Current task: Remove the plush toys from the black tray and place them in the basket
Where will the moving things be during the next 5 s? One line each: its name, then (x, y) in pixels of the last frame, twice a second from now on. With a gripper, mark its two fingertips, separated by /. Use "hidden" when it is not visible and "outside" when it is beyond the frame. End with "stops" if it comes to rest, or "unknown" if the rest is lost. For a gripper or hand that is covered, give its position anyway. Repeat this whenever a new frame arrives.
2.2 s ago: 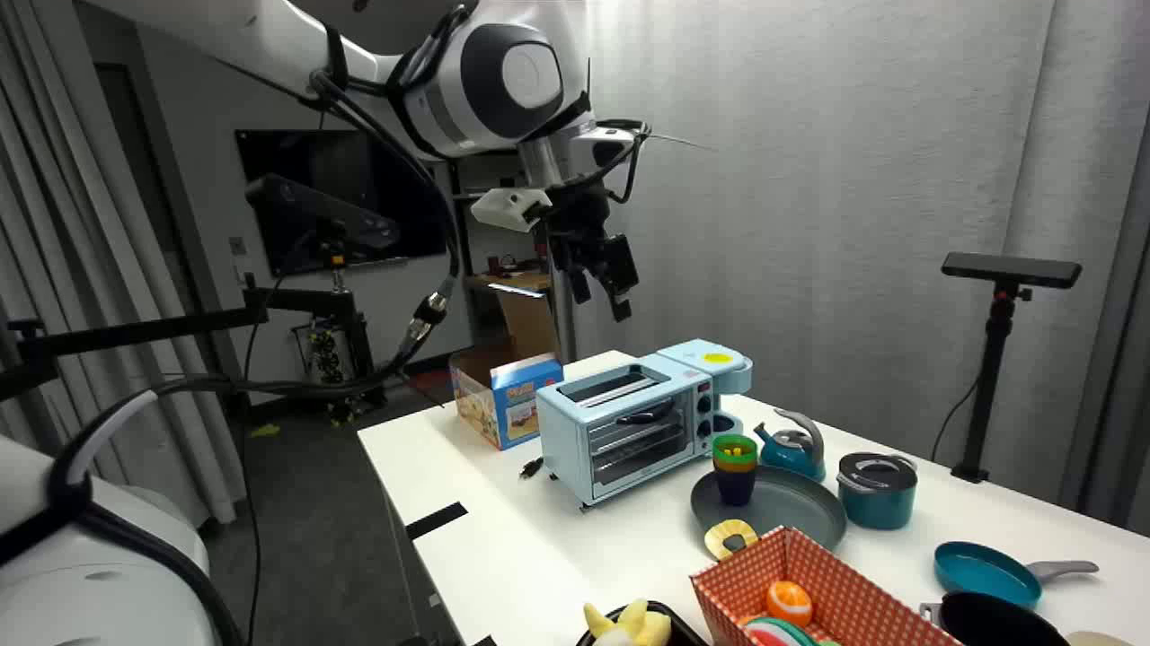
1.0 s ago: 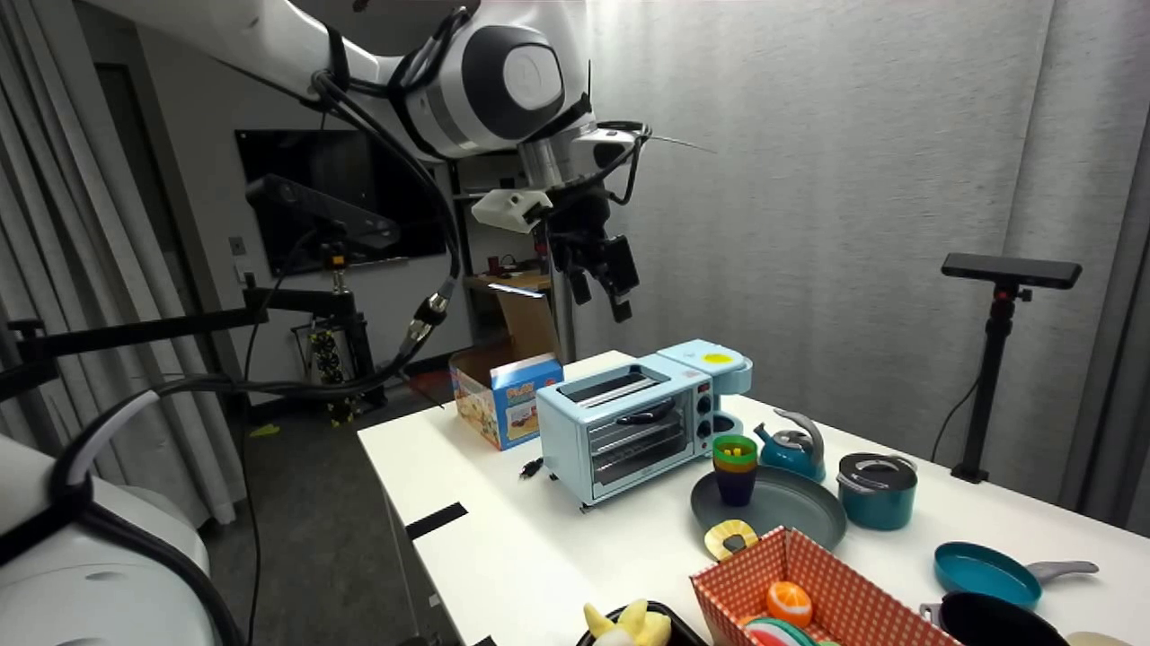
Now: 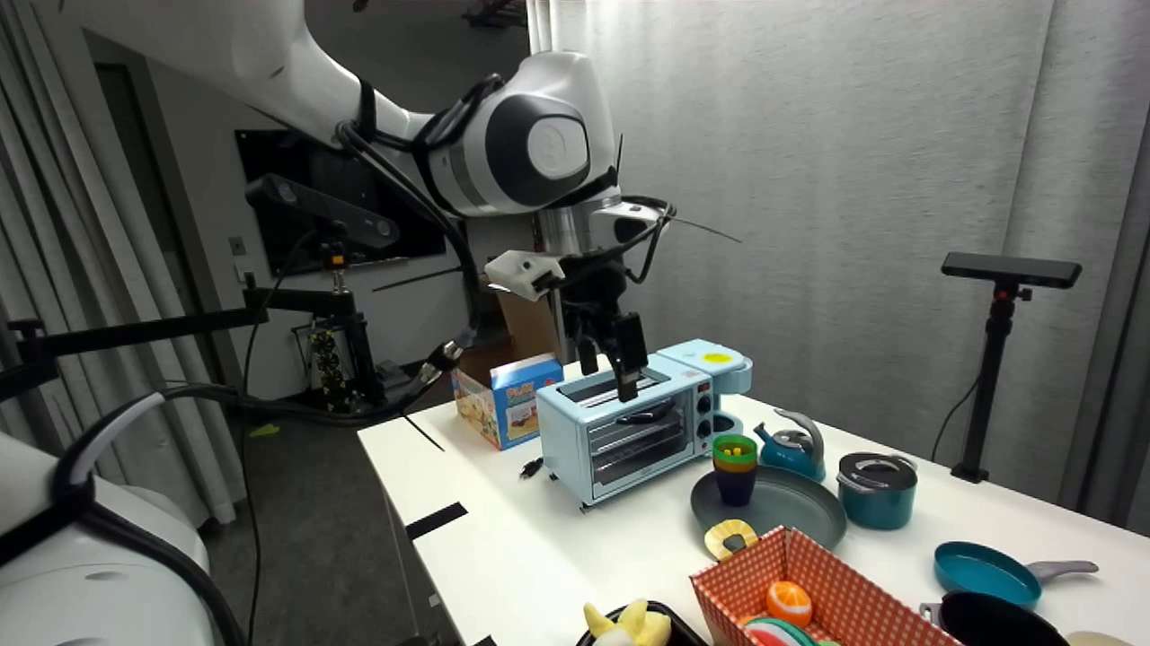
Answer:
yellow plush banana: (627, 632) (627, 632) (627, 632) (627, 632) (627, 632) (627, 632) (629, 632) (630, 626) (631, 574) (703, 519) (736, 539)
gripper: (630, 397)/(595, 374) (621, 503)/(586, 469) (620, 576)/(584, 533) (616, 614)/(579, 567) (617, 626)/(581, 580) (632, 634)/(597, 588) outside/(623, 626) (647, 643)/(643, 636) (633, 574)/(630, 570) (705, 504)/(701, 501) (776, 522)/(772, 520)

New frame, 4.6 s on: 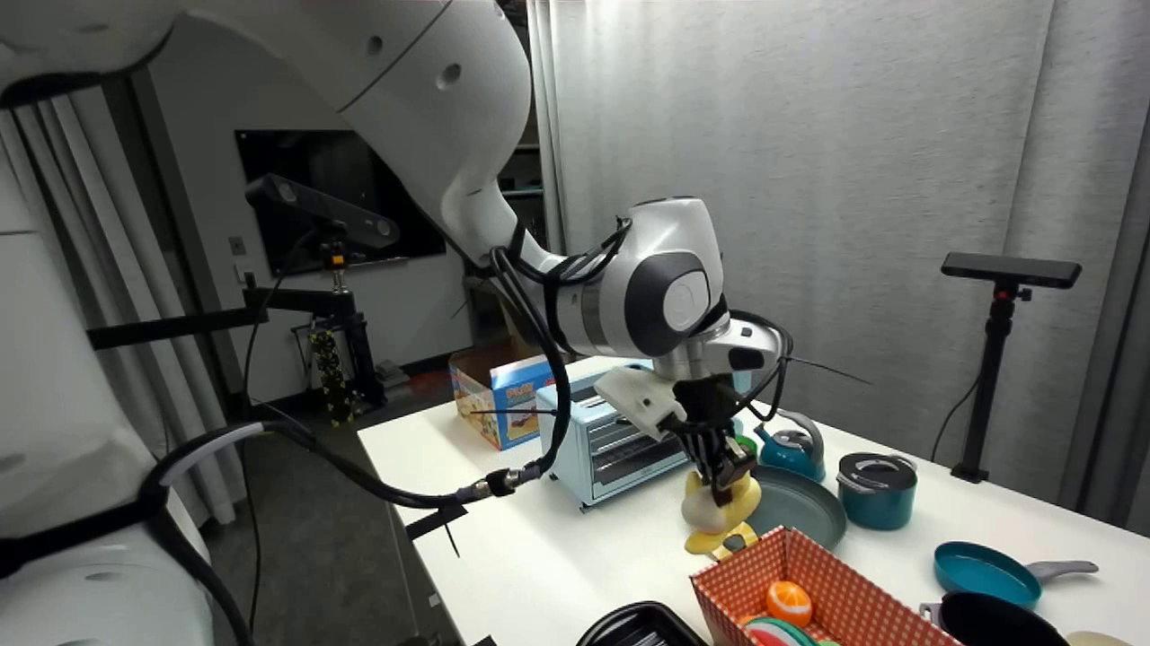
yellow plush banana: (719, 510) (740, 547) (761, 584) stops
gripper: (723, 501)/(719, 498) (781, 535)/(776, 532) (788, 576)/(757, 554) (783, 559)/(738, 525) (703, 591)/(668, 550) outside/(613, 596) outside/(599, 626) outside/(606, 634) outside/(645, 644) outside outside

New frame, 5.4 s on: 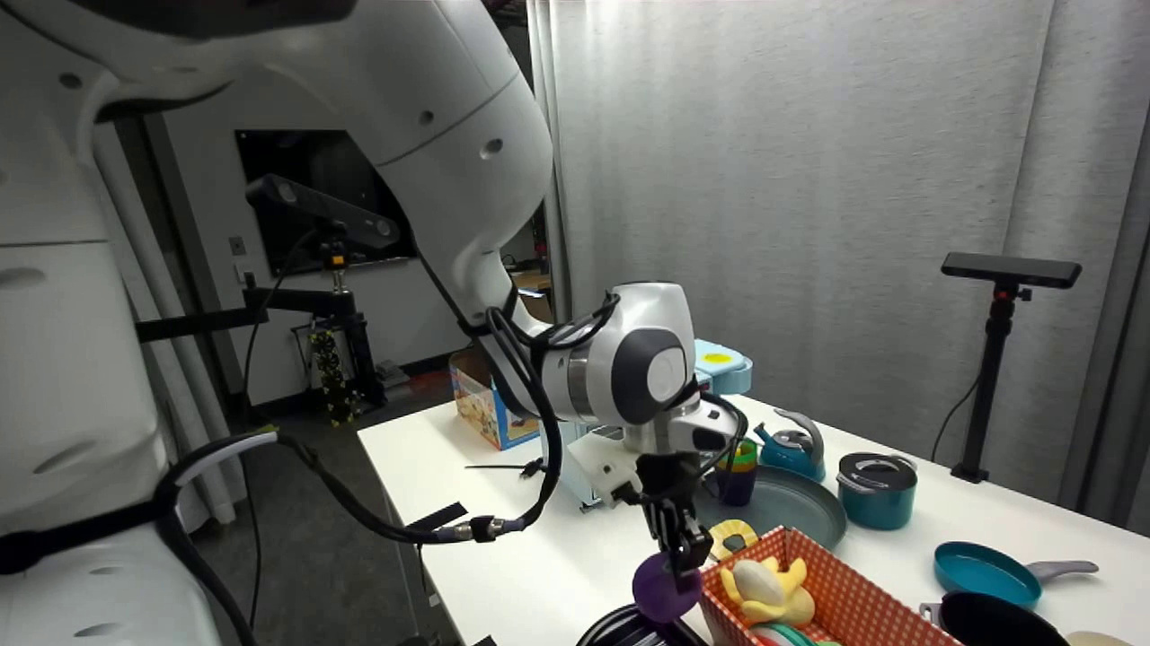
purple plush fruit: (667, 587) (734, 525) (801, 533) (810, 594) (838, 607) stops
gripper: (684, 588)/(678, 580) (752, 514)/(742, 510) (816, 522)/(806, 519) (834, 591)/(799, 578) (848, 569)/(791, 551) (833, 547)/(780, 528) (778, 612)/(731, 580) outside/(676, 629) outside outside outside

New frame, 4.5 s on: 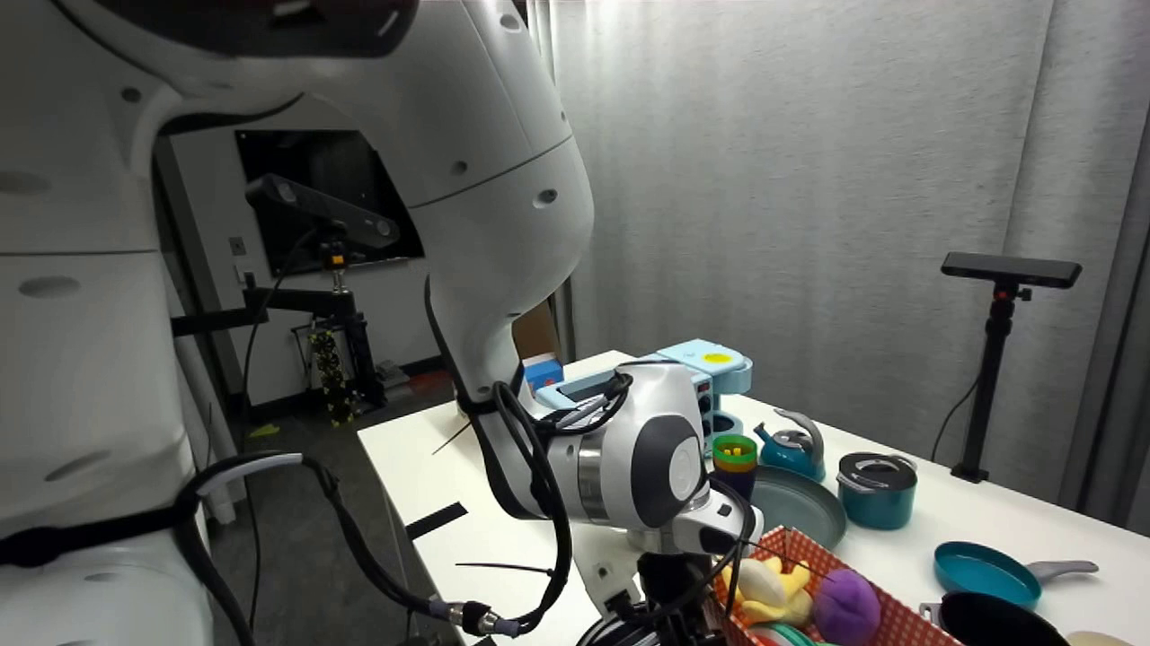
red plush tomato: hidden hidden hidden hidden (763, 616) (807, 572) (842, 596) (876, 636) stops
gripper: outside outside outside outside (756, 605)/(741, 594) (804, 555)/(787, 548) (842, 587)/(817, 577) (847, 598)/(794, 577) (841, 591)/(789, 568) (779, 611)/(738, 578) outside/(679, 616)

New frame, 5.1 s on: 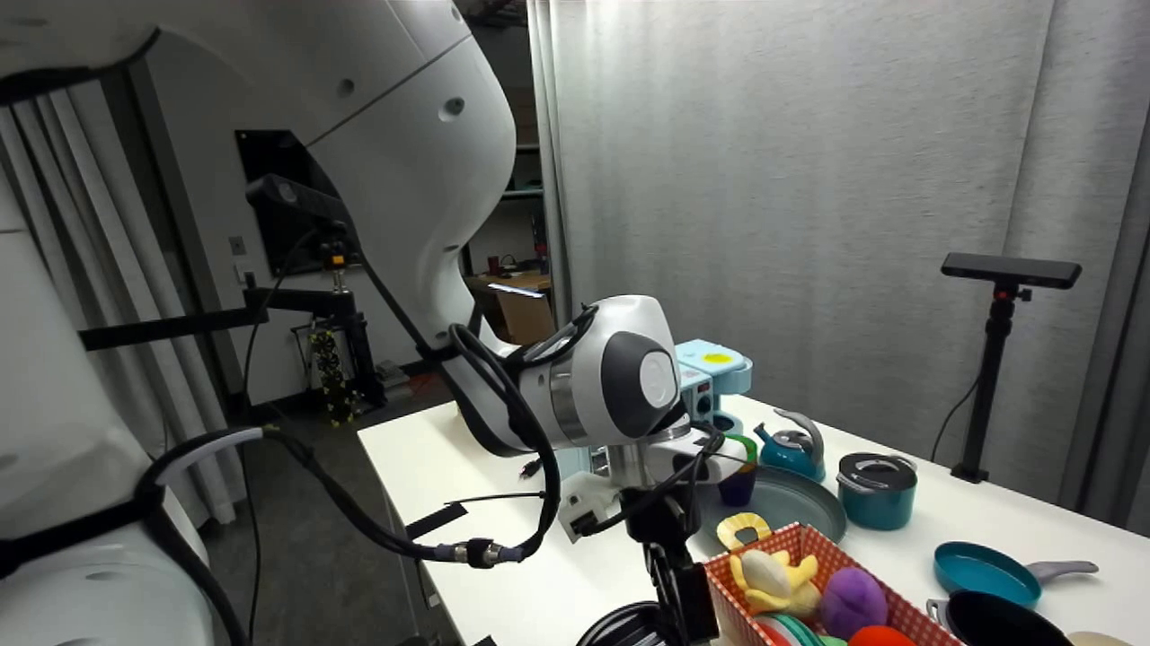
red plush strawberry: hidden hidden hidden hidden hidden hidden hidden (785, 535) (793, 552) (808, 584) (821, 612)
gripper: outside/(675, 621) outside/(667, 644) outside outside outside outside outside/(721, 644) (766, 553)/(759, 547) (813, 525)/(805, 521) (817, 575)/(796, 564) (840, 587)/(791, 562)

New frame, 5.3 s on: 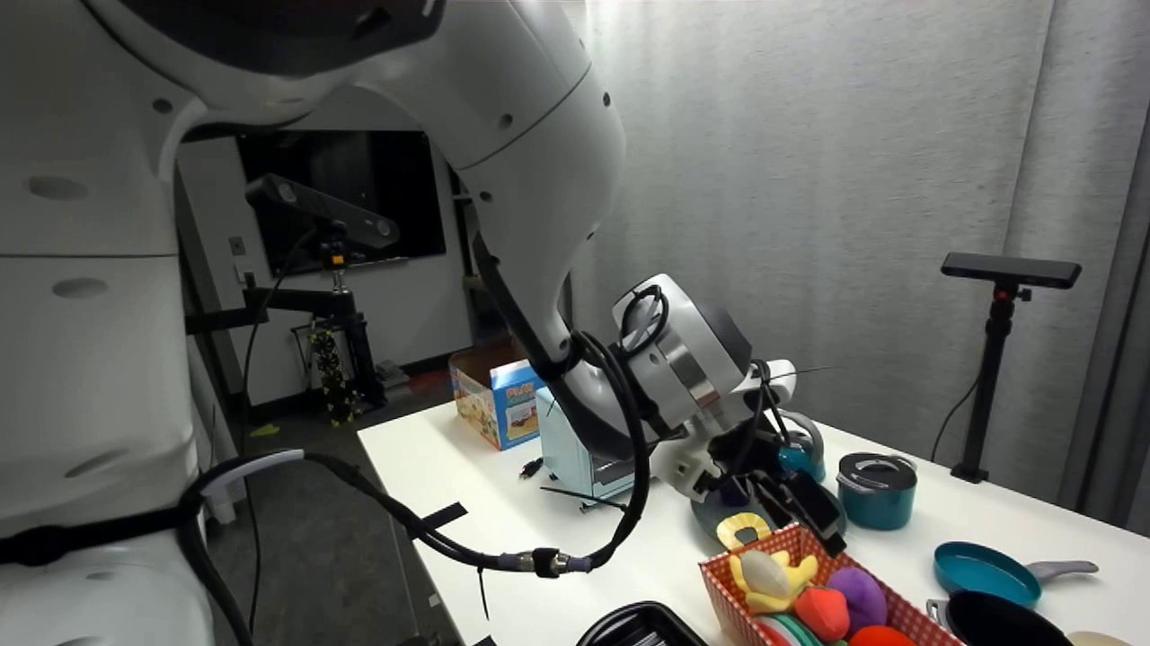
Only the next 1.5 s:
gripper: (836, 551)/(787, 526) (820, 468)/(776, 444) (801, 433)/(759, 410) (796, 431)/(753, 407)

